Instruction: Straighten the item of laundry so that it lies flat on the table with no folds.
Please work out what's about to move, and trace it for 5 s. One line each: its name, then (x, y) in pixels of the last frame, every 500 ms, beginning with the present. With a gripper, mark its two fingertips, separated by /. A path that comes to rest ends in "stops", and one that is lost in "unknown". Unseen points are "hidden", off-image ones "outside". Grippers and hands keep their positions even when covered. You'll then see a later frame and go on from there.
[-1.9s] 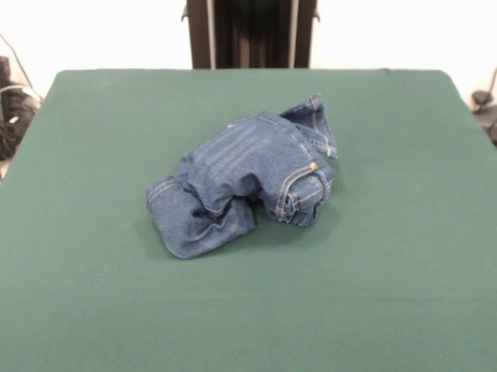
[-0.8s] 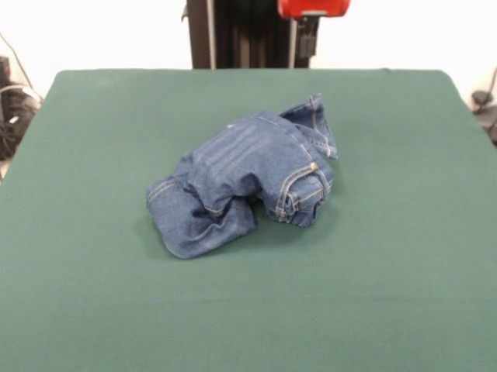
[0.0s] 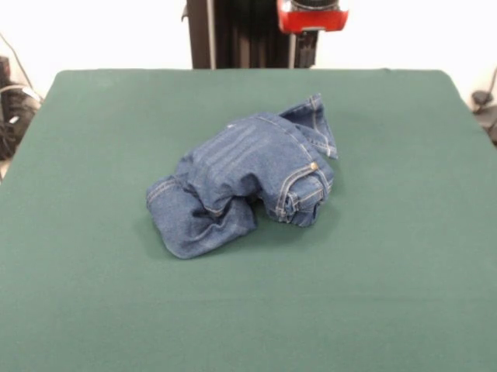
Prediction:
gripper: (306, 66)/(306, 66) (312, 77)/(312, 77) (313, 89)/(313, 89) (311, 94)/(311, 94) (309, 101)/(309, 101) (305, 109)/(305, 109) (305, 97)/(305, 97) (308, 70)/(308, 70) (295, 49)/(295, 49) (293, 36)/(293, 36) (300, 22)/(300, 22)

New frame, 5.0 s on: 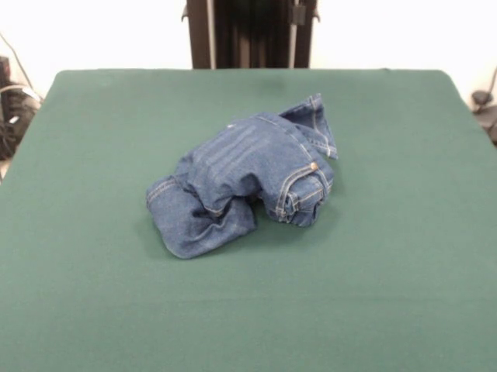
gripper: (300, 22)/(300, 22) (304, 19)/(304, 19) (299, 38)/(299, 38) (301, 61)/(301, 61) (309, 77)/(309, 77) (306, 102)/(306, 102) (304, 115)/(304, 115) (302, 126)/(302, 126) (304, 99)/(304, 99) (301, 91)/(301, 91) (296, 125)/(296, 125)

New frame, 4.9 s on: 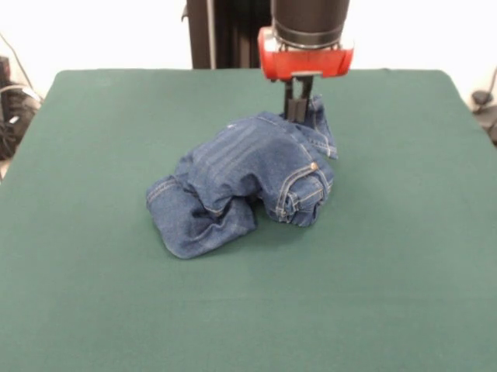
gripper: (297, 117)/(297, 117) (295, 138)/(295, 138) (305, 140)/(305, 140) (316, 140)/(316, 140) (320, 150)/(311, 150) (330, 150)/(300, 151) (330, 147)/(300, 148) (317, 139)/(290, 138) (277, 141)/(249, 135) (269, 142)/(240, 136) (307, 141)/(280, 135)

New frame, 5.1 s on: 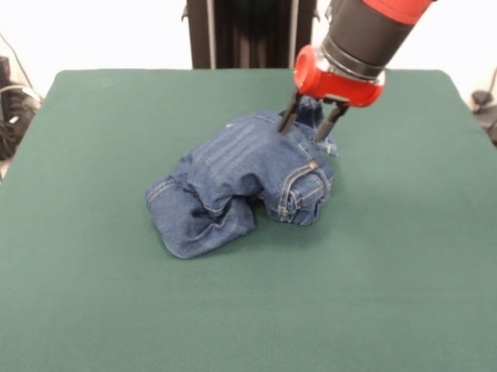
blue jeans: (245, 177) (244, 176) (240, 176) (238, 180) (237, 181) (236, 180) (234, 179) (236, 181) (235, 181) (232, 185) (231, 187)
gripper: (312, 140)/(285, 134) (312, 133)/(287, 127) (303, 135)/(279, 129) (296, 149)/(272, 143) (296, 155)/(271, 148) (294, 150)/(269, 143) (280, 151)/(254, 142) (289, 151)/(263, 143) (290, 154)/(265, 145) (276, 172)/(251, 164) (276, 173)/(251, 165)

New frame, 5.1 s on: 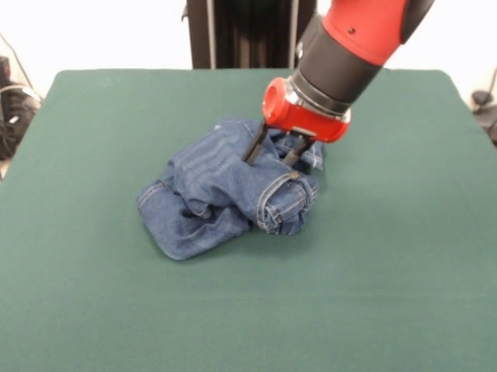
blue jeans: (231, 187) (234, 184) (235, 182) (235, 182) (236, 170) (241, 143) (305, 99) (400, 82) (411, 79) (359, 98) (378, 87)
gripper: (276, 171)/(250, 163) (274, 152)/(256, 146) (262, 148)/(262, 148) (262, 149)/(262, 149) (270, 116)/(270, 116) (287, 53)/(287, 53) outside outside outside outside outside

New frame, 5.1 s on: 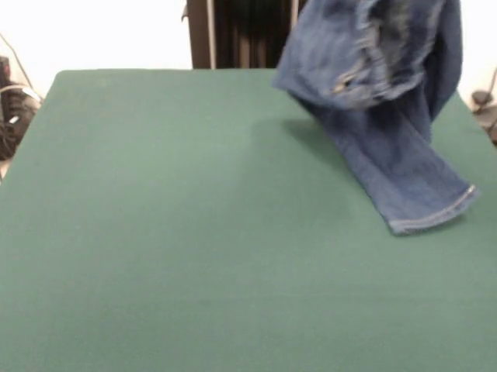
blue jeans: (381, 85) (392, 62) (429, 43) (443, 50) (464, 46) (479, 58) (480, 58) hidden hidden (493, 50) (450, 50)

